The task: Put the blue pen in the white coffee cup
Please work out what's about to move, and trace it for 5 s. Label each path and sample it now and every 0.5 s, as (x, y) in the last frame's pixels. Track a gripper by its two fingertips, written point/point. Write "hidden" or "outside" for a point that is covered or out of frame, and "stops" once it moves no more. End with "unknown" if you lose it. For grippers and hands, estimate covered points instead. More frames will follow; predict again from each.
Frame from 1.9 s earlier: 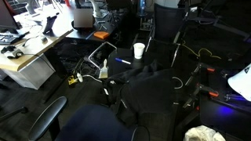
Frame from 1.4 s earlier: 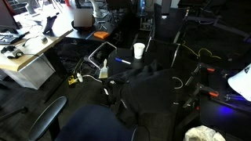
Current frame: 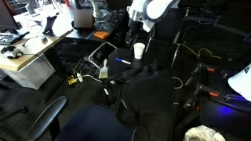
blue and white pen: (123, 61) (123, 61) (123, 61) (123, 61) (123, 61) (123, 61) (123, 61) (123, 60) (121, 56) (120, 49) (126, 45)
gripper: (132, 39)/(127, 45) (131, 39)/(127, 45) (130, 42)/(126, 48) (127, 47)/(123, 54) (125, 52)/(120, 58) (124, 54)/(119, 60) (122, 57)/(119, 61) (120, 58)/(119, 59) (117, 54)/(116, 55) (116, 47)/(115, 48) (123, 40)/(121, 41)

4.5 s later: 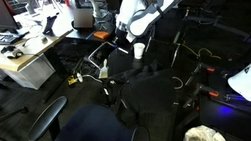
blue and white pen: (120, 49) (126, 44) (133, 40) (139, 36) (139, 33) (139, 30) (139, 28) (139, 28) hidden hidden hidden
gripper: (116, 46)/(115, 48) (123, 39)/(122, 41) (132, 34)/(131, 35) (134, 34)/(133, 35) (134, 31)/(133, 32) (136, 25)/(134, 26) (135, 23)/(134, 24) (139, 21)/(137, 22) (141, 21)/(139, 22) (142, 22)/(140, 23) (142, 24)/(139, 25)

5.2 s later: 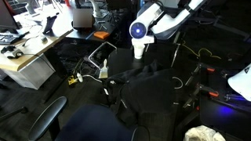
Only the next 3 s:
gripper: (142, 25)/(140, 25) (142, 28)/(140, 29) (140, 31)/(138, 31) (139, 33)/(137, 34) (138, 37)/(136, 38) (138, 41)/(136, 41) (140, 41)/(132, 42)

